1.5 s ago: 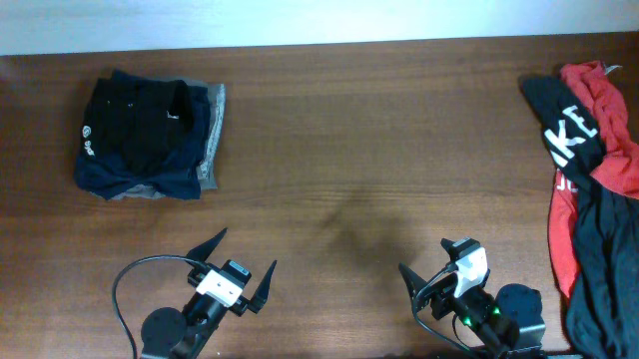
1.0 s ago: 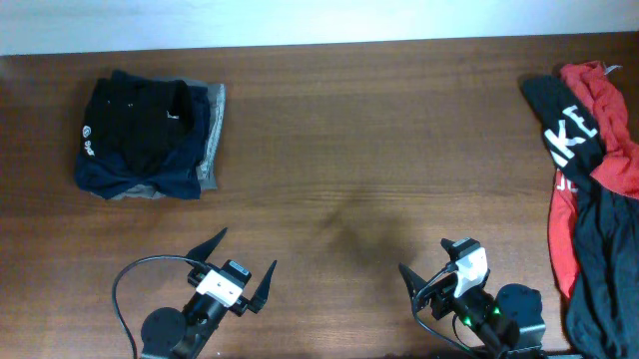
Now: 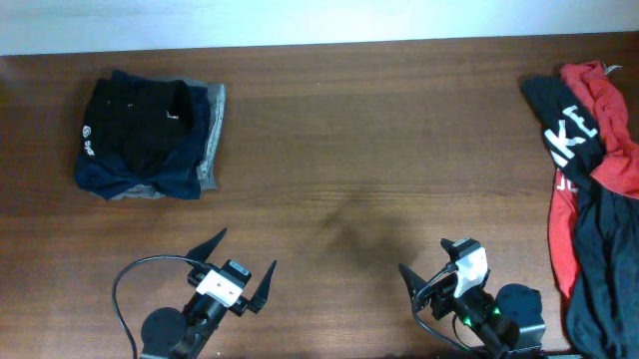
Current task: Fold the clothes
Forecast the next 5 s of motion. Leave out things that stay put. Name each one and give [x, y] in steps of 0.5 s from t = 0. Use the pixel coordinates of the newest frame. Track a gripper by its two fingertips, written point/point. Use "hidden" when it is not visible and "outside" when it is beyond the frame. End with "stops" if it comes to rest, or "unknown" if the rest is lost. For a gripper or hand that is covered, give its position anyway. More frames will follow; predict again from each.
robot's left gripper: [226, 229]/[273, 258] [226, 229]/[273, 258] [226, 229]/[273, 258] [226, 229]/[273, 258] [226, 229]/[273, 258] [226, 229]/[273, 258] [226, 229]/[273, 258] [226, 229]/[273, 258] [226, 226]/[275, 257] [229, 170]/[279, 194] [240, 158]/[287, 175]
robot's right gripper: [401, 266]/[441, 242] [401, 266]/[441, 242] [401, 266]/[441, 242] [401, 266]/[441, 242] [401, 266]/[441, 242] [401, 266]/[441, 242] [401, 266]/[441, 242] [401, 266]/[441, 242] [398, 264]/[435, 231] [426, 197]/[477, 187] [494, 85]/[542, 103]

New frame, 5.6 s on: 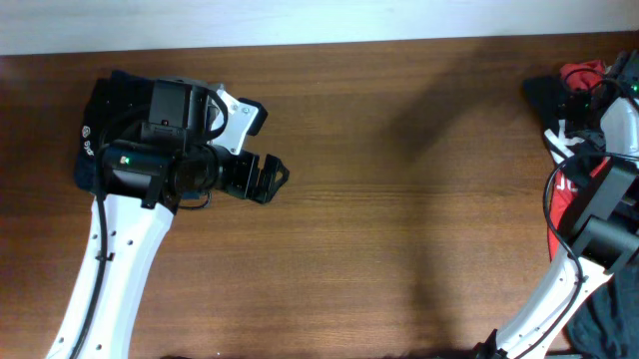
dark green Nike T-shirt: [598, 227] [598, 227] [598, 228] [597, 229] [549, 211] [467, 222] [449, 225] [451, 226] [482, 226] [483, 226] [453, 227]
red T-shirt with white lettering: [595, 165] [595, 165] [593, 165] [591, 165] [579, 154] [561, 144] [557, 142] [561, 144] [592, 154] [605, 162] [594, 166]
robot's left gripper: [239, 158]/[286, 174] [240, 157]/[286, 174] [239, 158]/[286, 174] [240, 158]/[286, 174] [221, 123]/[275, 144] [187, 135]/[250, 158] [222, 140]/[274, 156] [232, 148]/[280, 160] [232, 148]/[280, 161] [292, 144]/[332, 162] [332, 177]/[347, 185]
robot's right gripper: [564, 113]/[588, 133] [583, 104]/[592, 111] [556, 116]/[590, 139] [562, 131]/[562, 131] [515, 89]/[515, 89] [352, 132]/[399, 115] [511, 159]/[554, 187] [531, 158]/[532, 158] [631, 202]/[631, 202] [567, 136]/[573, 151] [558, 133]/[564, 148]

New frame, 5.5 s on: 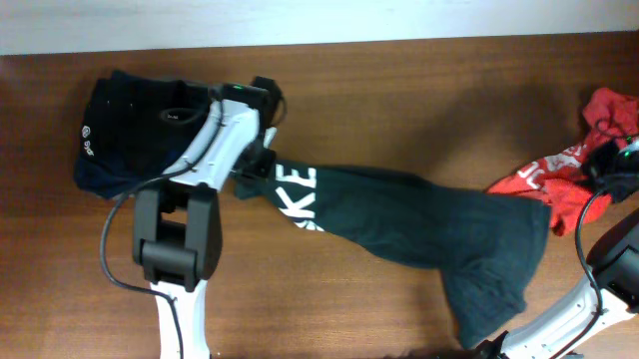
dark green Nike T-shirt: [423, 227] [419, 227] [415, 227] [412, 227] [411, 227] [410, 227] [410, 227] [410, 227] [410, 227] [427, 214] [454, 192]
red T-shirt with white lettering: [584, 170] [591, 187] [597, 204] [606, 220] [619, 235] [626, 248] stops
robot's left gripper: [250, 181]/[251, 182] [239, 179]/[241, 179] [230, 179]/[233, 180] [231, 179]/[234, 180] [232, 179]/[234, 180] [227, 149]/[243, 152] [196, 139]/[231, 145] [196, 139]/[234, 145] [196, 139]/[236, 145] [194, 122]/[244, 130] [258, 145]/[300, 154]
robot's right gripper: [570, 169]/[575, 177] [578, 211]/[578, 211] outside [562, 234]/[562, 234] outside [603, 126]/[608, 140] [508, 141]/[544, 157] [505, 175]/[534, 191] [504, 201]/[505, 202] [575, 132]/[576, 132] [578, 127]/[578, 127]

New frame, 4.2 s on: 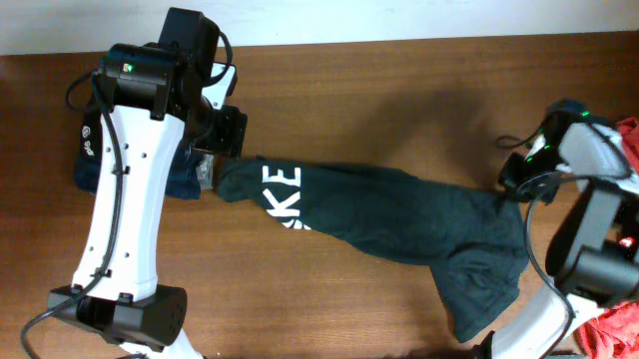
dark green Nike T-shirt: [410, 227] [437, 205] [464, 183] [463, 184] [419, 143] [382, 147] [350, 172] [372, 191] [362, 173] [357, 168] [357, 168]
robot's left gripper: [195, 138]/[237, 145] [203, 121]/[255, 128] [286, 162]/[316, 169] [302, 168]/[308, 170] [236, 90]/[236, 90] [184, 94]/[184, 94] [139, 133]/[139, 133] [174, 102]/[174, 102] [240, 30]/[281, 40] [146, 34]/[215, 45] [151, 139]/[212, 144]
robot's right gripper: [506, 196]/[506, 196] [580, 127]/[580, 127] [576, 129]/[577, 129] [575, 131]/[575, 132] [596, 117]/[597, 117] [627, 96]/[627, 96] [633, 123]/[633, 123] [628, 134]/[628, 135] [509, 55]/[545, 72] outside [567, 141]/[600, 174]

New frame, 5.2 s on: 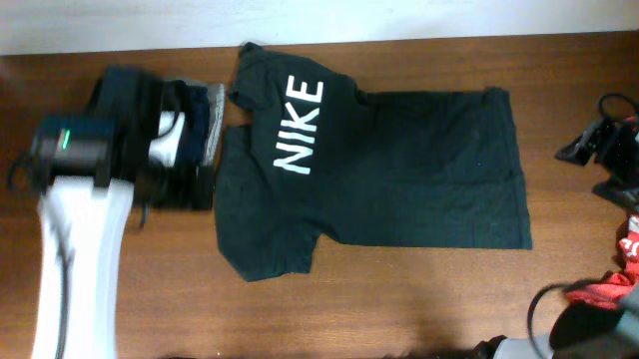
dark green Nike T-shirt: [357, 168] [357, 168] [357, 168] [357, 168] [357, 168] [349, 193] [340, 219] [348, 222] [366, 191] [326, 158] [336, 203]
robot's left gripper: [146, 199]/[208, 198] [214, 283]/[257, 265] [227, 255]/[252, 241] [242, 247]/[242, 247] [243, 246]/[243, 246] [246, 243]/[246, 243] [163, 154]/[163, 154] [62, 210]/[62, 210] [185, 0]/[185, 0] [138, 44]/[138, 44] [61, 168]/[61, 168]
robot's right gripper: [555, 156]/[592, 188] [502, 208]/[532, 238] [502, 205]/[531, 236] [510, 225]/[535, 255] [510, 227]/[524, 247] [536, 221]/[536, 221] outside outside outside outside outside

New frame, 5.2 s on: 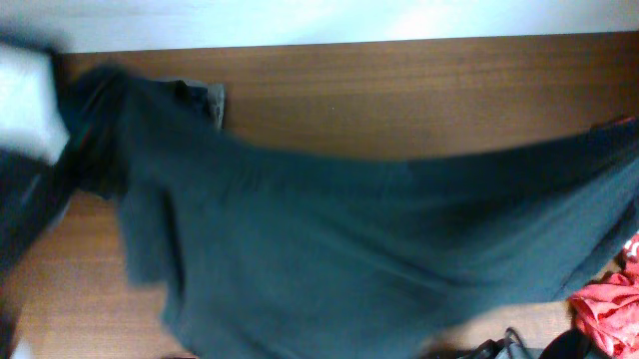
dark green Nike T-shirt: [354, 241] [384, 179] [376, 176] stops
robot's left gripper: [120, 73]/[120, 73] [230, 14]/[231, 15] [211, 17]/[258, 20] [144, 57]/[212, 61] [117, 159]/[193, 165] [226, 284]/[268, 273] [264, 293]/[287, 284] [277, 292]/[277, 292] [271, 294]/[271, 294] [270, 278]/[270, 278] [260, 289]/[260, 289]
robot's right gripper: outside [569, 43]/[569, 43] [543, 35]/[567, 64] outside outside [554, 166]/[584, 206] [527, 199]/[549, 231] [535, 213]/[549, 233] [549, 235]/[566, 260] [548, 243]/[555, 254] [580, 225]/[580, 225]

